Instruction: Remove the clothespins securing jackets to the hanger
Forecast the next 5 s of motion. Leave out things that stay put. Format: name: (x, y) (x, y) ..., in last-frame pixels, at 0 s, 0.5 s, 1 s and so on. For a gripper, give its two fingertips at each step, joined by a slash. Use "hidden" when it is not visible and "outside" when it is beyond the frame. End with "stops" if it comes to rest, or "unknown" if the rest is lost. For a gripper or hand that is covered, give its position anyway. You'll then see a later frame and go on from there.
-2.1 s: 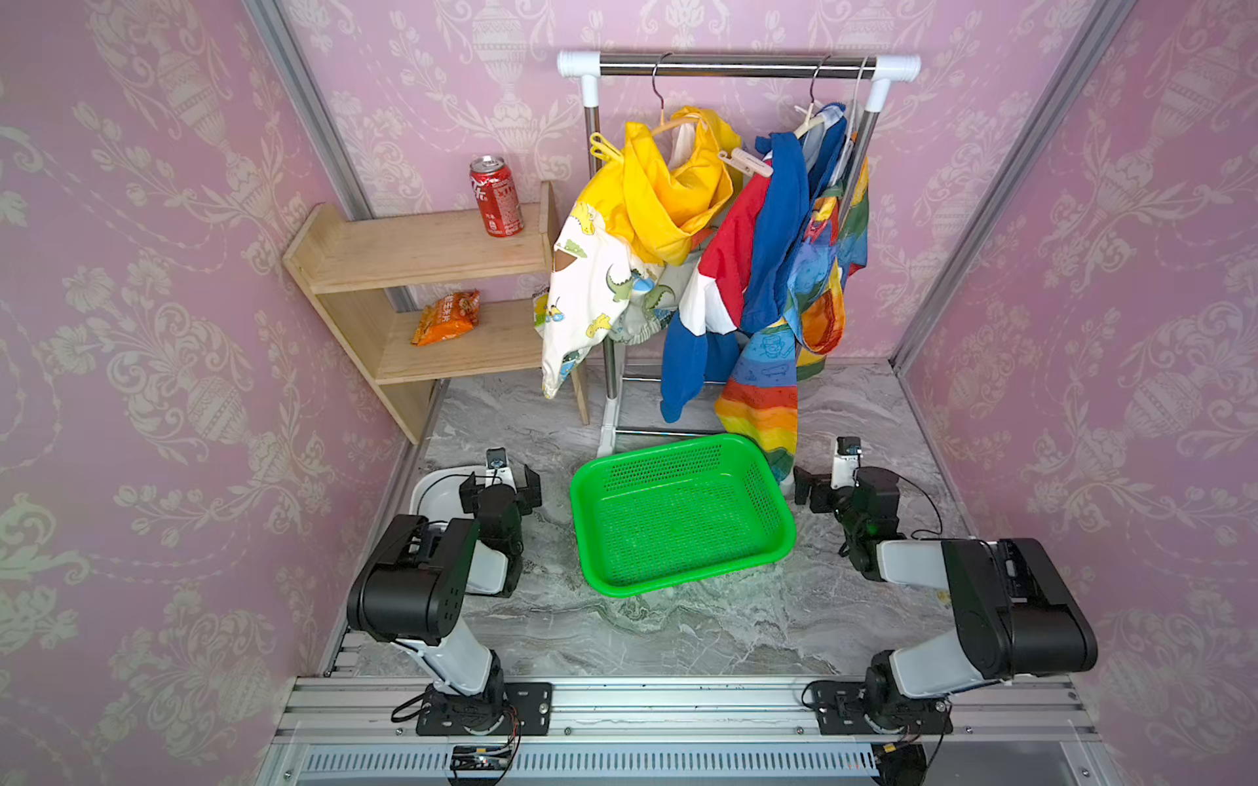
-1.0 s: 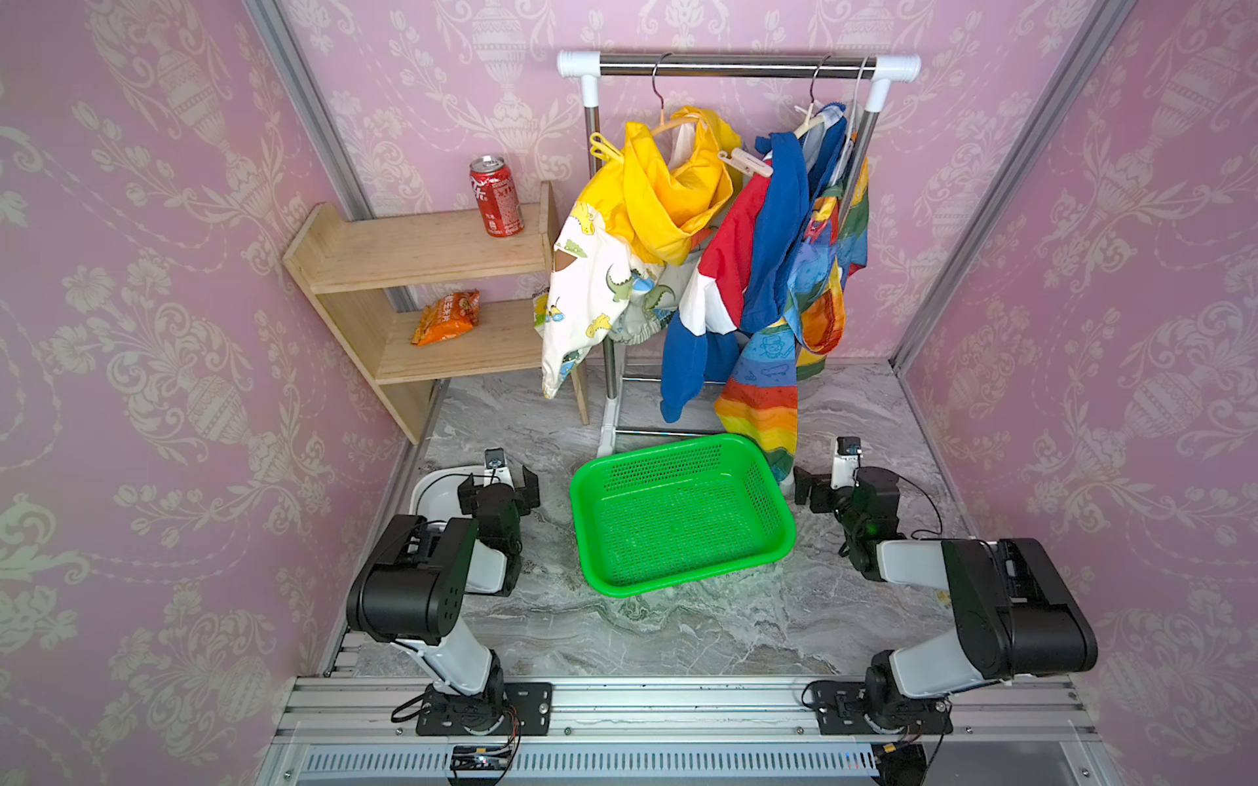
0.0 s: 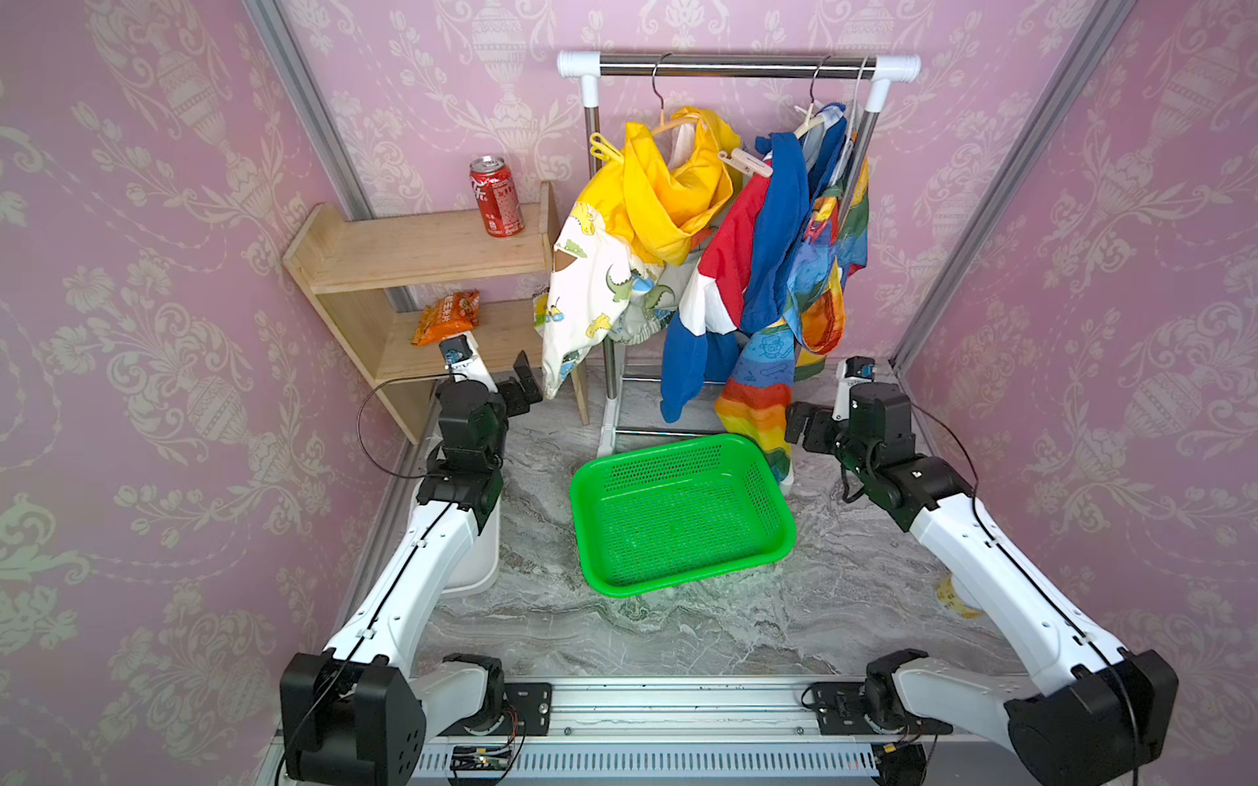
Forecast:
yellow and white jacket: (633, 240) (660, 234) (664, 244) (666, 252) (665, 256) (661, 257) (663, 256) (670, 254) stops
yellow clothespin: (605, 149) (627, 159) (639, 160) (647, 161) (646, 161) (639, 160) (637, 161) (645, 165) stops
robot's left gripper: (470, 370)/(525, 355) (600, 383)/(644, 368) (647, 374)/(684, 375) (595, 375)/(638, 368) (544, 377)/(598, 376) (515, 398)/(571, 398) (510, 407)/(567, 406) (495, 417)/(553, 415) (492, 420)/(550, 418) (508, 420)/(564, 419) (524, 404)/(577, 407)
robot's right gripper: (789, 408)/(841, 415) (756, 386)/(801, 407) (735, 382)/(780, 396) (740, 349)/(789, 356) (648, 222)/(705, 224) (594, 256)/(648, 247) (613, 208)/(673, 213) (644, 208)/(669, 214) (662, 207)/(669, 208) stops

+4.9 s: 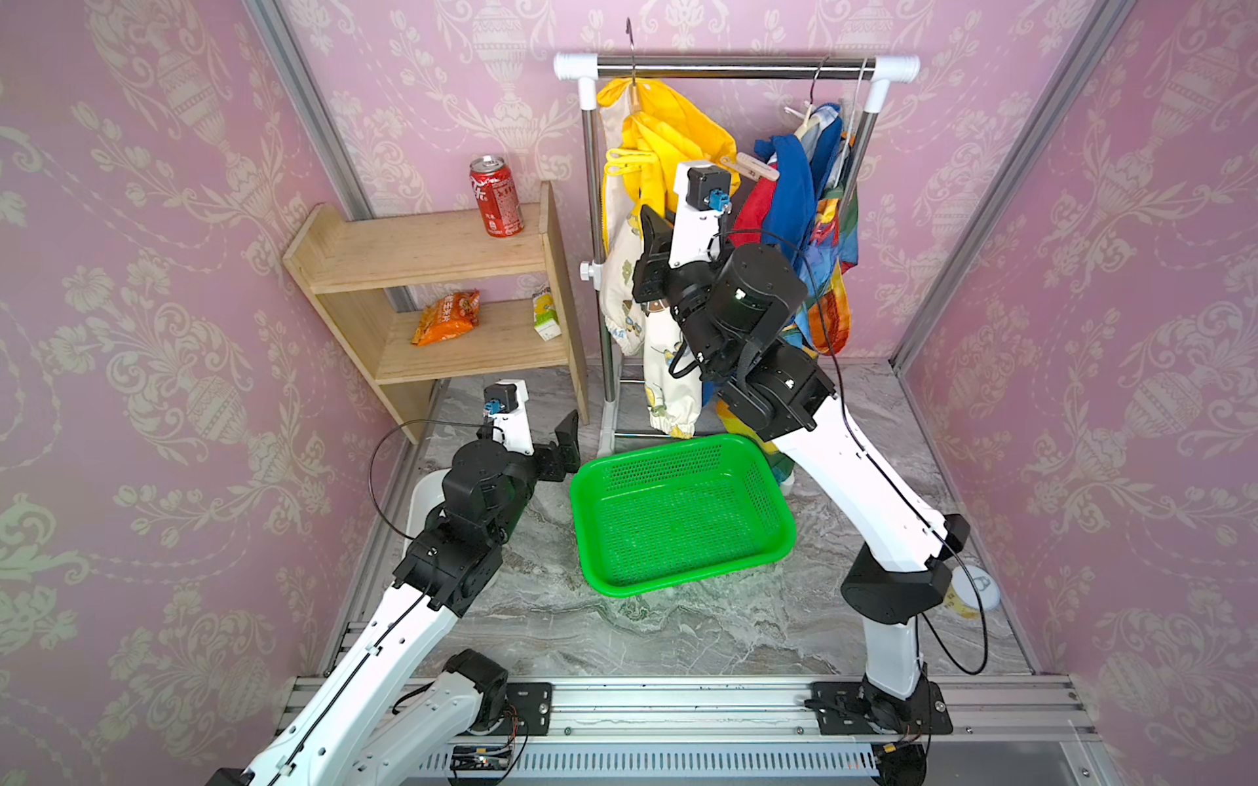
yellow and white jacket: (660, 240) (723, 299) (741, 350) (718, 409) (701, 424) (689, 417) (691, 415) (702, 412) (704, 407) (699, 437) (694, 456)
peach plastic hanger: (643, 120) (712, 171) (719, 241) (678, 317) (653, 341) (636, 339) (635, 337) (646, 331) (651, 326) (652, 348) (645, 370)
yellow clothespin: (629, 161) (712, 210) (748, 289) (710, 351) (687, 372) (671, 373) (670, 371) (682, 365) (702, 339) (708, 335) (702, 352)
teal clothespin: hidden (664, 128) (648, 210) (612, 293) hidden hidden (574, 322) (580, 318) (572, 316) (559, 348) (552, 377)
robot's left gripper: (525, 411)/(577, 414) (519, 379)/(577, 385) (525, 305)/(568, 304) (557, 318)/(552, 281) (567, 334)/(540, 294) (584, 334)/(556, 299) (582, 339)/(561, 313) (579, 336)/(561, 313) (528, 337)/(552, 324) (498, 380)/(543, 399) (508, 377)/(550, 408)
robot's right gripper: (647, 205)/(656, 204) (733, 259)/(742, 257) (777, 335)/(784, 331) (734, 402)/(739, 397) (726, 398)/(731, 392) (706, 398)/(711, 392) (709, 395)/(714, 388) (726, 393)/(731, 386) (746, 363)/(750, 359) (736, 360)/(738, 358) (723, 370)/(724, 369)

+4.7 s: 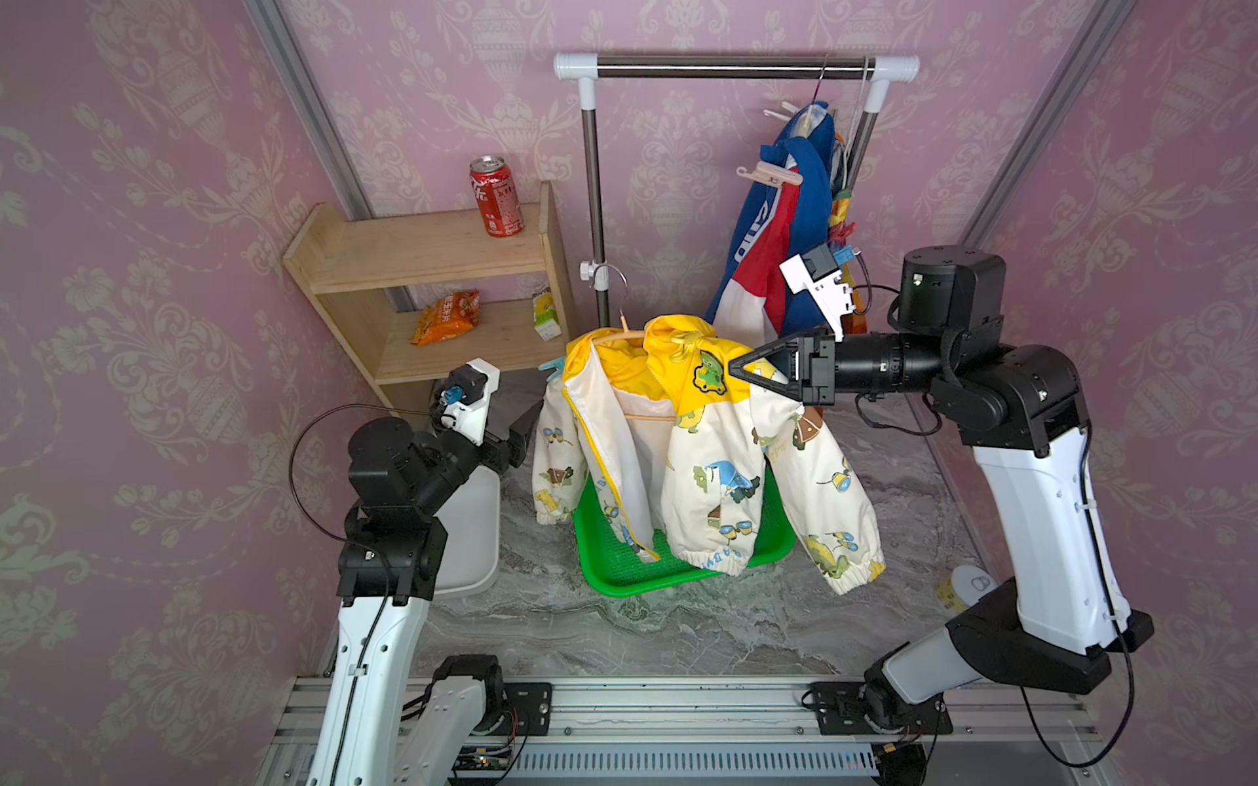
yellow and white jacket: (694, 450) (694, 460) (695, 468) (698, 472) (701, 473) (703, 474) (703, 472) (708, 462) (717, 436) (722, 412) (720, 404)
peach plastic hanger: (647, 360) (644, 377) (644, 390) (647, 395) (650, 395) (653, 397) (654, 395) (660, 387) (670, 365) (678, 338) (677, 325)
yellow clothespin: (704, 344) (701, 357) (701, 369) (704, 375) (707, 377) (712, 380) (713, 378) (718, 370) (728, 354) (741, 336) (741, 326)
teal clothespin: (552, 364) (552, 386) (554, 402) (557, 409) (559, 409) (562, 408) (563, 409) (564, 413) hidden hidden hidden
robot's left gripper: (496, 376)/(542, 402) (521, 382)/(560, 417) (542, 402)/(566, 430) (546, 412)/(559, 428) (541, 407)/(562, 432) (548, 407)/(559, 421) (551, 415)/(558, 423) (544, 421)/(551, 429) (504, 448)/(512, 452) (451, 486)/(459, 485) (450, 527)/(458, 524)
robot's right gripper: (731, 366)/(732, 365) (720, 377)/(722, 376) (721, 389)/(722, 387) (721, 394)/(723, 393) (725, 398)/(727, 397) (731, 401)/(732, 399) (731, 403)/(732, 401) (735, 392)/(737, 390) (740, 382)/(744, 380) (767, 352)/(770, 348) (765, 352)/(769, 348)

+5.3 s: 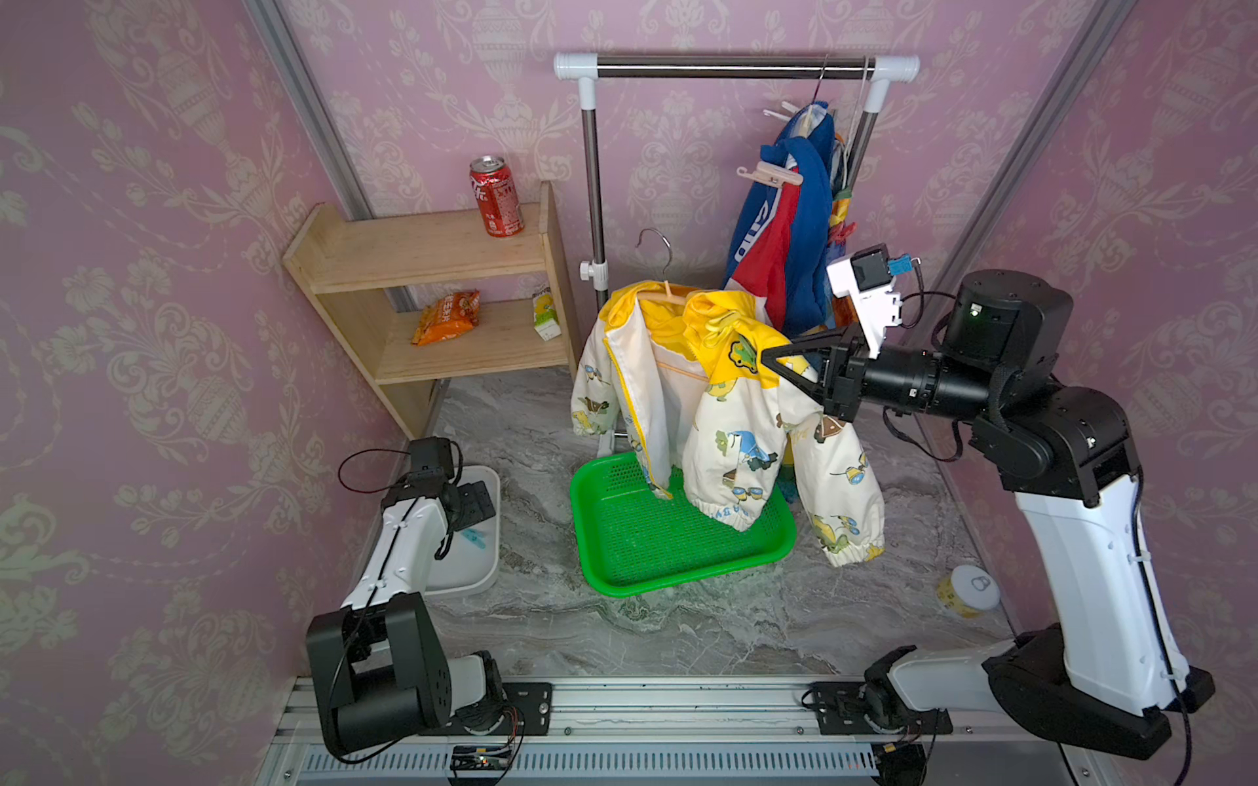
yellow and white jacket: (721, 405) (693, 408) (666, 411) (650, 407) (648, 405) (647, 410) (649, 413) (649, 415) stops
peach plastic hanger: (676, 326) (642, 329) (607, 331) (590, 327) (589, 327) (586, 332) (588, 334) (590, 334) (592, 334) (595, 341) (600, 340)
yellow clothespin: (739, 328) (683, 337) (628, 346) (603, 343) (603, 342) (600, 346) (600, 348) (600, 350) (601, 350) (600, 361) (570, 387)
robot's left gripper: (429, 529)/(480, 508) (475, 396)/(506, 375) (565, 361)/(565, 331) (582, 378)/(589, 350) (590, 365)/(594, 341) (596, 361)/(597, 340) (598, 358)/(599, 346) (599, 354)/(599, 350) (600, 351)/(601, 348) (596, 366)/(597, 362) (573, 394)/(576, 391)
robot's right gripper: (763, 354)/(766, 350) (752, 356)/(756, 353) (664, 359)/(670, 355) (634, 359)/(639, 355) (634, 358)/(640, 353) (631, 365)/(637, 360) (631, 367)/(637, 362) (632, 366)/(638, 361) (634, 365)/(640, 360) (634, 372)/(640, 367) (643, 364)/(649, 359)

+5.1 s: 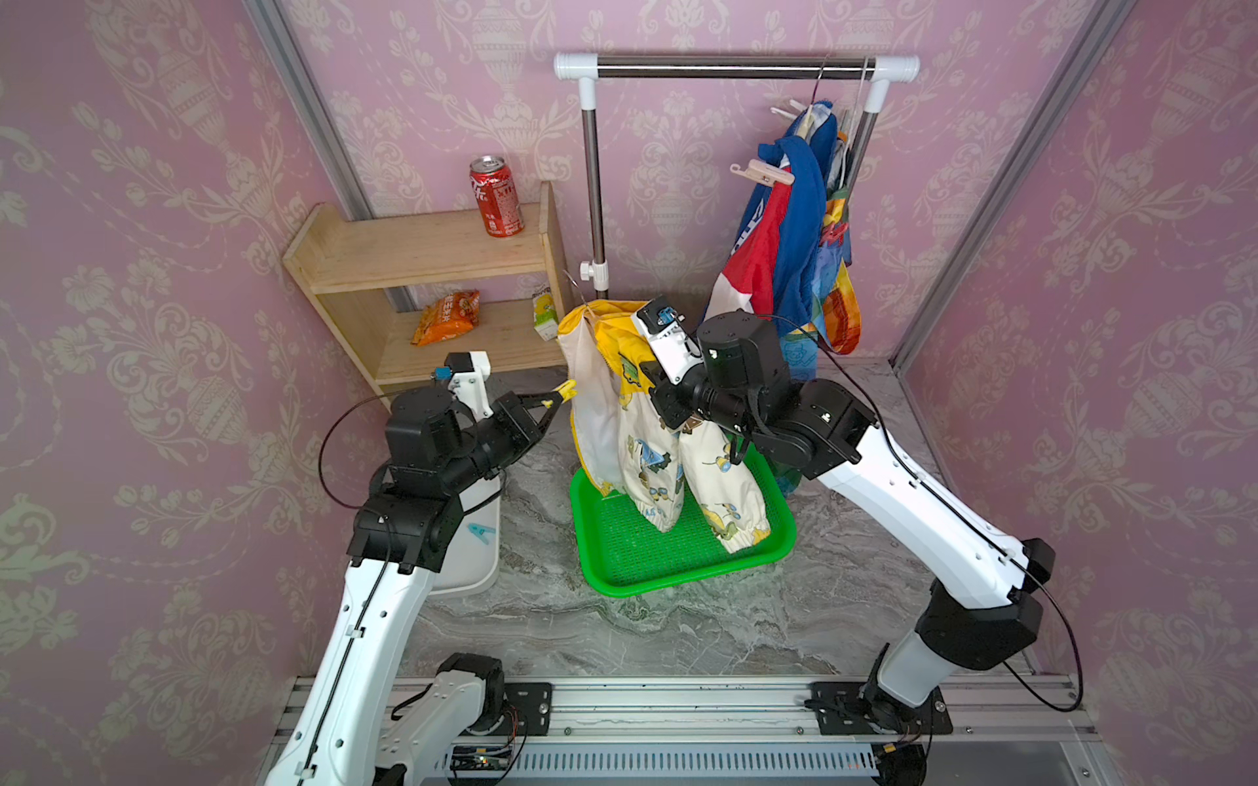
yellow and white jacket: (655, 422) (672, 413) (682, 409) (692, 410) (706, 404) (710, 412) (706, 426) (717, 442) (731, 432) (735, 437) (749, 443)
peach plastic hanger: (601, 340) (627, 330) (635, 325) (644, 321) (657, 308) (662, 319) (666, 340) (682, 362) (692, 354) (690, 347) (704, 345)
yellow clothespin: (562, 393) hidden hidden (479, 558) stops
robot's left gripper: (556, 401)/(559, 398) (493, 506)/(497, 502) (462, 528)/(469, 520) (450, 545)/(481, 509) (496, 383)/(530, 358) (596, 363)/(637, 362) (582, 368)/(584, 368) (569, 343)/(570, 343) (586, 319)/(587, 320) (616, 329)/(617, 329) (632, 334)/(633, 334)
robot's right gripper: (644, 364)/(650, 359) (668, 359)/(675, 354) (682, 358)/(689, 353) (684, 366)/(690, 361) (751, 318)/(757, 313) (725, 359)/(730, 354) (740, 365)/(745, 360) (771, 391)/(775, 385) (783, 387)/(787, 382) (788, 388)/(792, 382) (804, 383)/(808, 378)

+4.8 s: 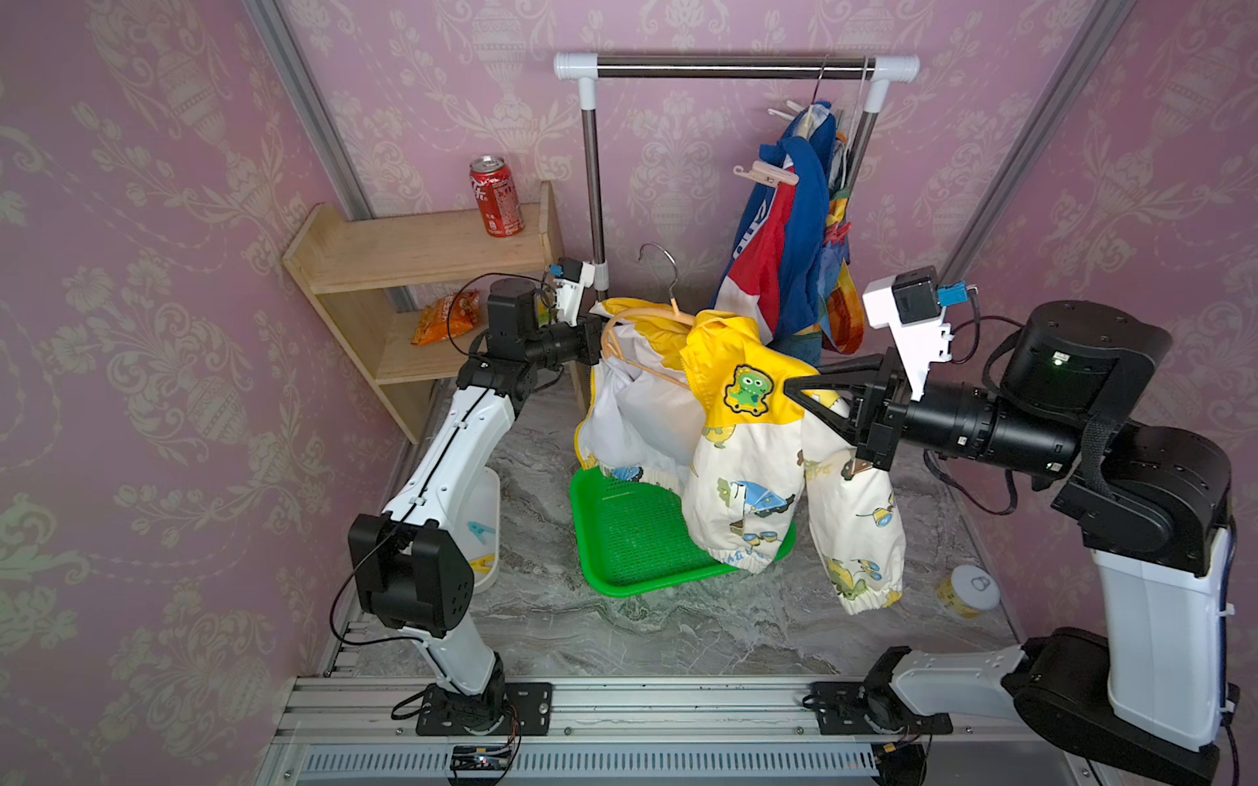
yellow and white jacket: (737, 438) (757, 446) (740, 436) (725, 425) (702, 450) (721, 442) (708, 452) (713, 455) (717, 458) (714, 457) (703, 450)
peach plastic hanger: (690, 344) (714, 341) (697, 314) (688, 294) (657, 328) (690, 320) (655, 354) (655, 362) (655, 370) (642, 376) (618, 377)
robot's left gripper: (625, 324)/(626, 325) (638, 343)/(638, 343) (638, 344)/(639, 344) (628, 397)/(629, 397) (609, 467)/(610, 467) (586, 497)/(631, 496) (577, 380)/(629, 402) (552, 360)/(605, 394) (553, 349)/(594, 370) (580, 366)/(592, 374) (551, 371)/(562, 377)
robot's right gripper: (787, 385)/(790, 379) (814, 387)/(818, 382) (806, 368)/(811, 362) (779, 331)/(785, 327) (721, 360)/(727, 356) (748, 349)/(753, 346) (729, 370)/(732, 365) (727, 387)/(728, 383) (739, 385)/(740, 381) (736, 370)/(737, 367) (720, 363)/(721, 359)

